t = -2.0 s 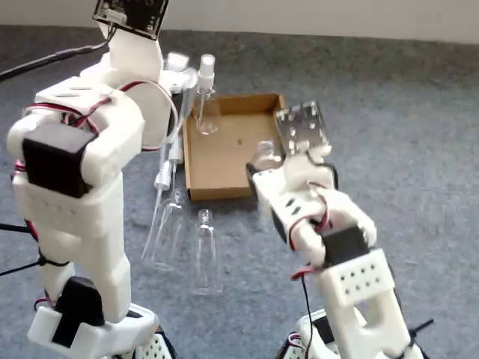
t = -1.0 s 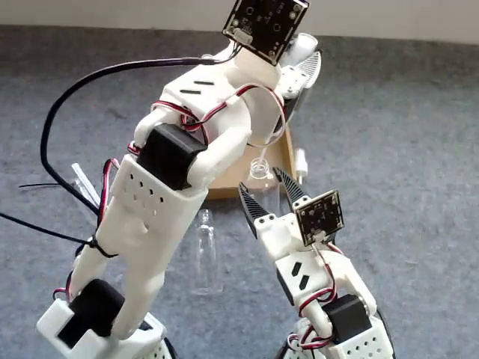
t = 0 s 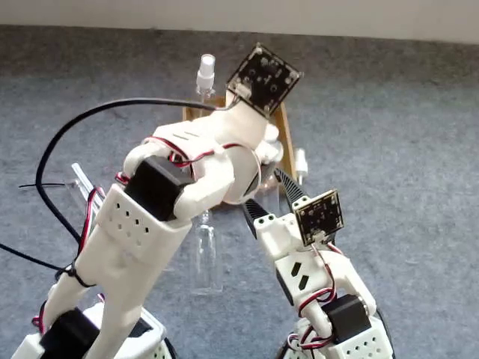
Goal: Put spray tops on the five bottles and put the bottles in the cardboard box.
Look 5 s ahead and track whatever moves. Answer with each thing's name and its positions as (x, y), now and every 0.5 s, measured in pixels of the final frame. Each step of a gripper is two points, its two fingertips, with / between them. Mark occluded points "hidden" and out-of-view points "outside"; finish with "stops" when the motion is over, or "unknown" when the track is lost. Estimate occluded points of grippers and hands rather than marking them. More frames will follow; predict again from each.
clear plastic bottle: (263, 191) (263, 193) (263, 194) (263, 194) (263, 176) (236, 132) (213, 116) (210, 129) stops
white spray top with tube: (268, 159) (264, 165) (263, 168) (263, 169) (265, 150) (237, 103) (211, 88) (207, 108) stops
left gripper: (259, 139)/(280, 145) (251, 135)/(282, 141) (246, 129)/(278, 134) (231, 111)/(263, 117) (150, 121)/(185, 125) (95, 169)/(131, 170) (93, 196)/(128, 196) (94, 199)/(129, 200) stops
right gripper: (239, 183)/(274, 168) (241, 183)/(276, 167) (242, 182)/(276, 167) (242, 181)/(276, 166) (242, 160)/(278, 145) (215, 114)/(251, 99) (192, 99)/(225, 85) (189, 114)/(219, 103) stops

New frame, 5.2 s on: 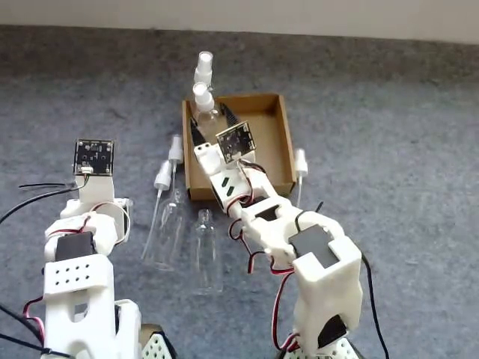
white spray top with tube: (207, 111) (204, 106) (210, 116) (212, 118) stops
clear plastic bottle: (206, 255) (206, 255) (206, 255) (206, 255) (206, 255) (207, 255) (209, 255) (230, 251) (281, 242) (333, 232) (357, 227)
left gripper: (94, 200)/(129, 202) (94, 200)/(129, 202) (94, 200)/(129, 202) (94, 200)/(129, 202) (94, 200)/(129, 202) (94, 200)/(129, 202) (94, 200)/(129, 202) (95, 195)/(130, 197) (97, 181)/(130, 185) (98, 166)/(130, 172) (126, 156)/(151, 161)
right gripper: (191, 118)/(222, 104) (188, 116)/(219, 101) (189, 122)/(234, 102) (190, 119)/(237, 99) (194, 107)/(241, 91) (193, 162)/(234, 148) (192, 217)/(227, 204) (213, 246)/(244, 235) (265, 234)/(296, 230) (317, 223)/(348, 224) (343, 218)/(370, 221)

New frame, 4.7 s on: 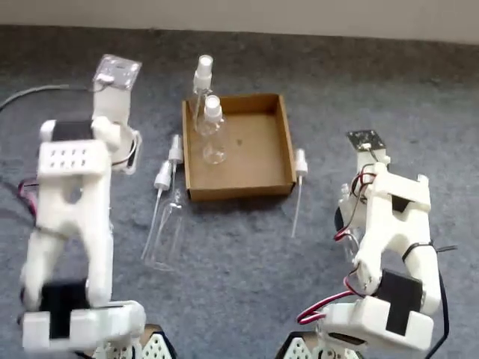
clear plastic bottle: (353, 228) (358, 227) (359, 227) (359, 227) (361, 225) (368, 217) hidden hidden hidden (264, 167) (241, 200)
white spray top with tube: (158, 198) (158, 198) (158, 199) (152, 199) (141, 198) (132, 185) (120, 168) (109, 164) (108, 164) (149, 114) (200, 68)
left gripper: (99, 161)/(130, 168) (132, 159)/(157, 164) (144, 167)/(167, 173) (145, 172)/(164, 178) (138, 172)/(154, 177) (133, 164)/(148, 169) (119, 149)/(136, 153) (106, 136)/(125, 139) (101, 118)/(128, 119) (135, 72)/(170, 80) (188, 23)/(225, 31)
right gripper: (338, 218)/(368, 221) (344, 217)/(370, 220) (345, 217)/(370, 220) (345, 217)/(370, 220) (346, 216)/(372, 219) (352, 207)/(379, 211) (355, 211)/(383, 214) (357, 204)/(386, 207) (337, 174)/(369, 176) (241, 165)/(276, 153) (217, 197)/(250, 177)

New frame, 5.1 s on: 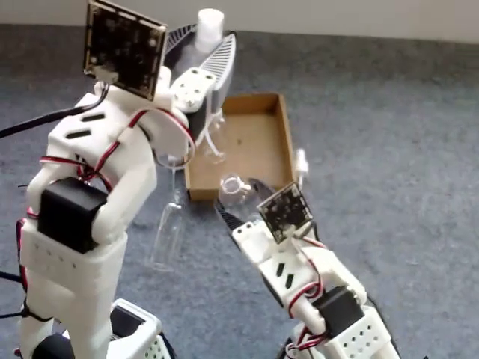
white spray top with tube: (208, 71) (228, 85) (229, 94) (226, 98) (231, 100) (239, 101) (239, 98) (235, 94) (241, 125) (242, 153) (240, 175)
left gripper: (197, 25)/(234, 33) (222, 39)/(255, 49) (224, 48)/(256, 59) (221, 49)/(255, 61) (228, 51)/(262, 64) (238, 52)/(271, 64) (239, 47)/(272, 60) (234, 45)/(265, 57) (240, 88)/(269, 97) (229, 112)/(259, 124) (211, 124)/(244, 140)

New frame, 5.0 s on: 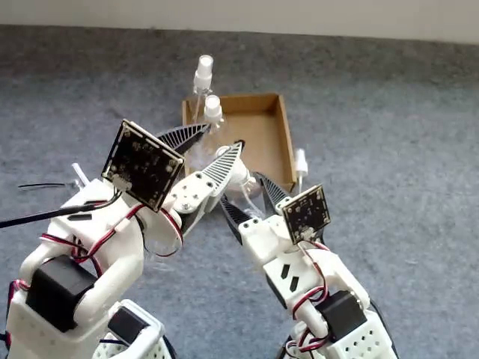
clear plastic bottle: (245, 200) (245, 200) (245, 200) (245, 202) (247, 180) (237, 170) (224, 162) (213, 156) (213, 157) (215, 160) (217, 164)
white spray top with tube: (239, 177) (237, 174) (239, 176) (238, 177) (244, 156) (234, 147) (221, 140) (210, 135) (208, 137) (208, 140) (212, 146)
left gripper: (210, 125)/(242, 141) (212, 128)/(242, 144) (219, 111)/(250, 128) (219, 133)/(245, 145) (144, 121)/(175, 128) (115, 135)/(147, 138) (98, 155)/(130, 156) (84, 172)/(116, 171) stops
right gripper: (221, 194)/(255, 173) (221, 194)/(254, 173) (220, 192)/(254, 173) (221, 197)/(254, 175) (223, 168)/(261, 152) (213, 157)/(250, 143) (201, 150)/(234, 139) (192, 145)/(222, 135) (191, 147)/(222, 134) (191, 148)/(225, 133) (191, 146)/(234, 130)

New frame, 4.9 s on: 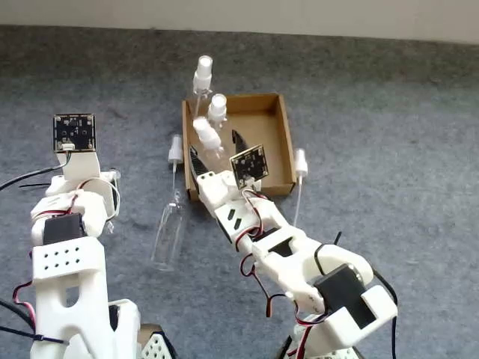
clear plastic bottle: (168, 233) (168, 233) (168, 233) (168, 233) hidden hidden (195, 229) (281, 219) (367, 209) stops
white spray top with tube: (174, 165) (174, 165) (174, 165) (174, 165) (174, 165) (173, 165) (171, 166) (171, 168) (170, 171) (148, 159) (126, 147)
left gripper: (84, 172)/(116, 171) (84, 172)/(116, 171) (76, 160)/(109, 158) (29, 165)/(52, 156) (0, 175)/(15, 161) (2, 173)/(21, 160) (30, 166)/(54, 156) (96, 157)/(117, 153) (162, 148)/(180, 150) (141, 142)/(160, 143) (119, 136)/(140, 137)
right gripper: (191, 147)/(234, 130) (191, 144)/(236, 128) (198, 183)/(246, 164) (171, 234)/(213, 213) (150, 252)/(184, 235) (151, 250)/(180, 236) (187, 248)/(212, 236) (271, 237)/(297, 231) (355, 226)/(382, 227) stops

